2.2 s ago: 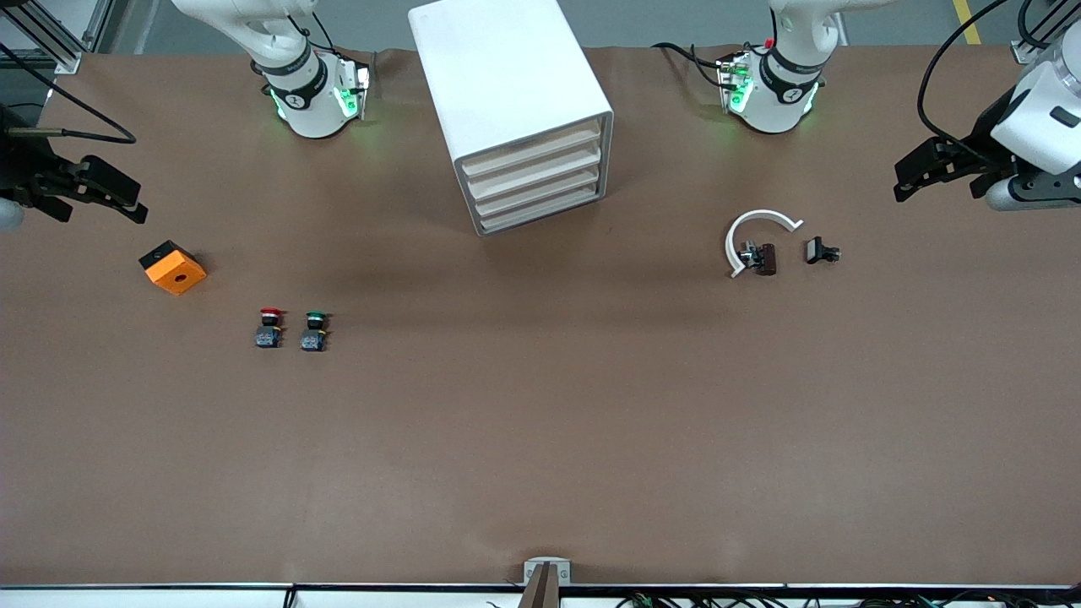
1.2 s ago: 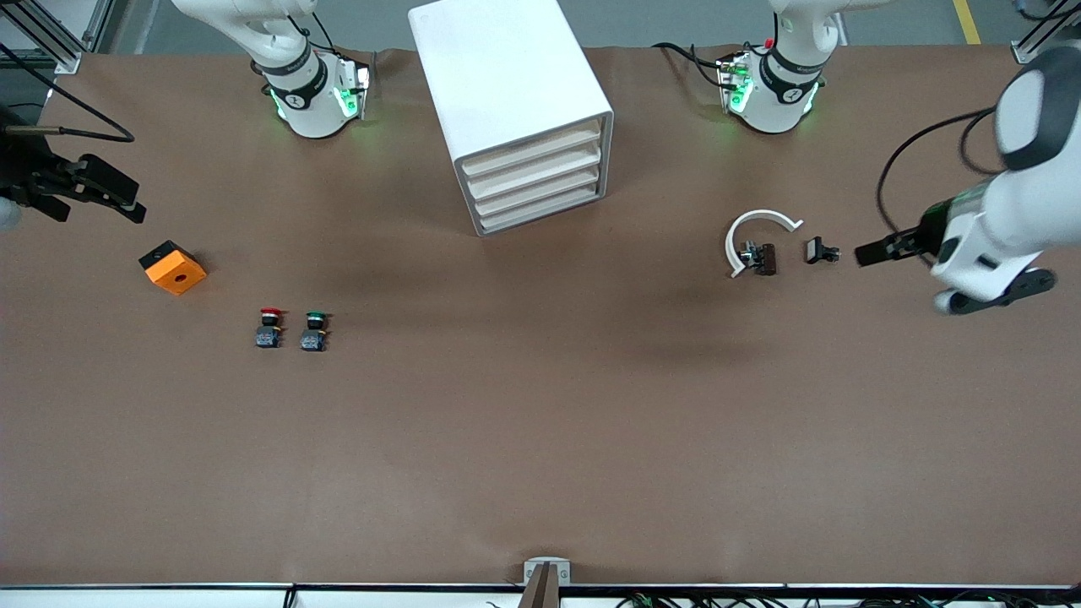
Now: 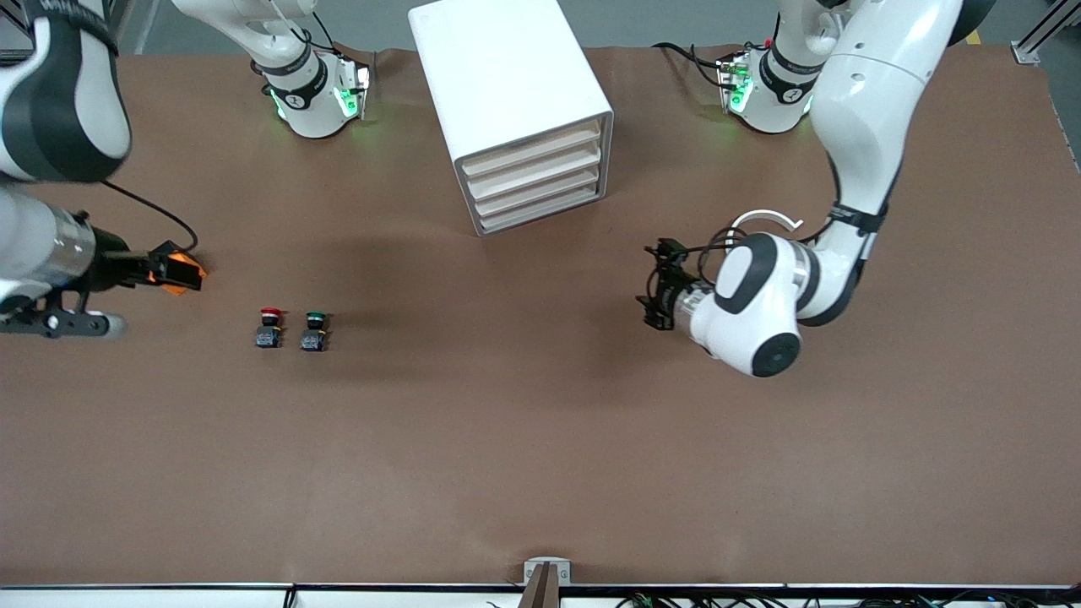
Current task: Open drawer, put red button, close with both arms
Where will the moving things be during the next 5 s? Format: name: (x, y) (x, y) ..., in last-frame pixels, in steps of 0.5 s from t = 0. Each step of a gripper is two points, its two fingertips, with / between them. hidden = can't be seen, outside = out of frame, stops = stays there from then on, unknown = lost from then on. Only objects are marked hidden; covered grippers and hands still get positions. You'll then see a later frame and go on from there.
red push button: (269, 328) (269, 328) (269, 328) (265, 326) (254, 321) (243, 316) (295, 274) (377, 213) (465, 184) (530, 199) (544, 211)
white drawer: (520, 115) (520, 115) (520, 115) (522, 120) (526, 135) (531, 150) (536, 168) (542, 186) (546, 196) stops
robot's left gripper: (638, 294)/(646, 249) (585, 263)/(585, 225) (558, 238)/(554, 203) (542, 201)/(540, 174) (533, 178)/(532, 168) (539, 187)/(538, 182) (553, 223)/(552, 218) (561, 259)/(558, 239) (599, 320)/(598, 275) (675, 365)/(674, 313) (721, 371)/(743, 323)
robot's right gripper: (137, 283)/(197, 285) (182, 314)/(232, 317) (227, 324)/(271, 325) (243, 341)/(285, 340) (256, 346)/(276, 345) (243, 340)/(262, 339) (244, 303)/(266, 305) (322, 233)/(345, 242) (448, 188)/(466, 204) (515, 209)/(528, 227) (524, 213)/(536, 230)

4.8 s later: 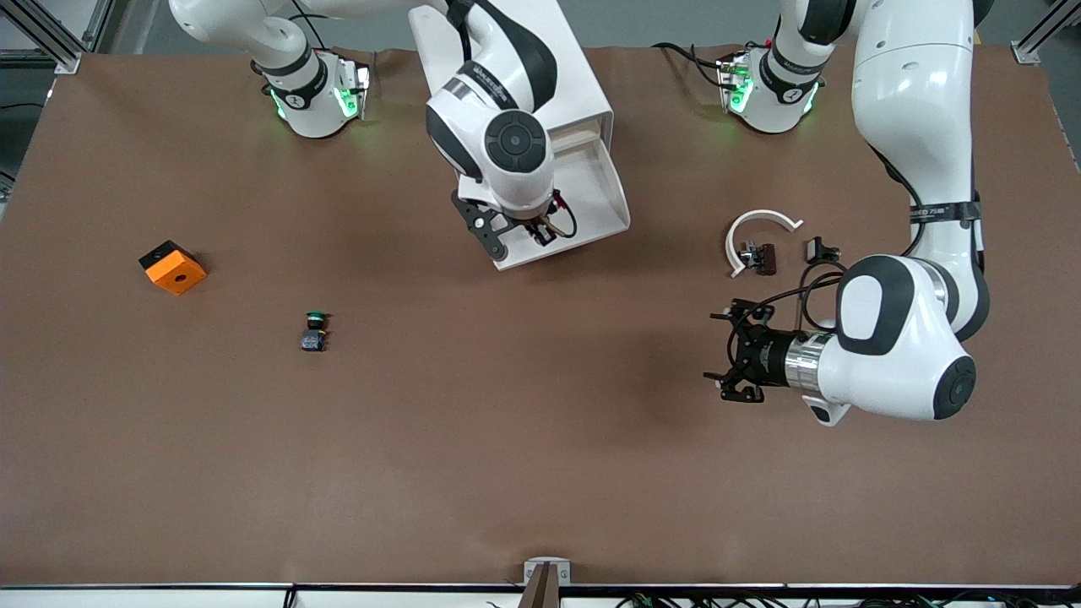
white drawer: (546, 196) (546, 196) (546, 196) (546, 196) (545, 195) (541, 183) (527, 140) (520, 115) stops
robot's left gripper: (706, 372)/(711, 318) (730, 363)/(766, 325) (693, 331)/(740, 304) (633, 334)/(682, 316) (573, 310)/(619, 302) (537, 259)/(582, 256) (518, 222)/(561, 217) (512, 201)/(555, 196) (519, 229)/(563, 222) (599, 312)/(644, 296) (688, 350)/(736, 334)
robot's right gripper: (521, 213)/(533, 230) (525, 209)/(540, 230) (507, 184)/(538, 226) (360, 152)/(408, 193) (202, 192)/(258, 206) (105, 227)/(165, 231) (75, 217)/(140, 221) stops

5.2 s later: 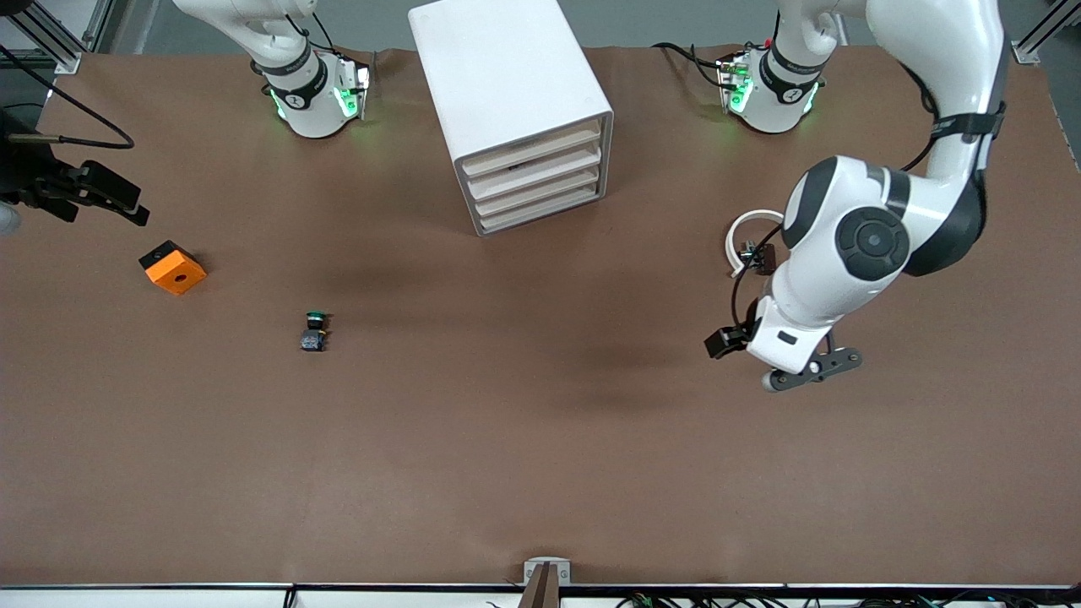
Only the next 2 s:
robot's left gripper: (718, 353)/(768, 338) (792, 338)/(853, 325) (821, 316)/(885, 302) (883, 274)/(949, 264) (907, 229)/(972, 224)

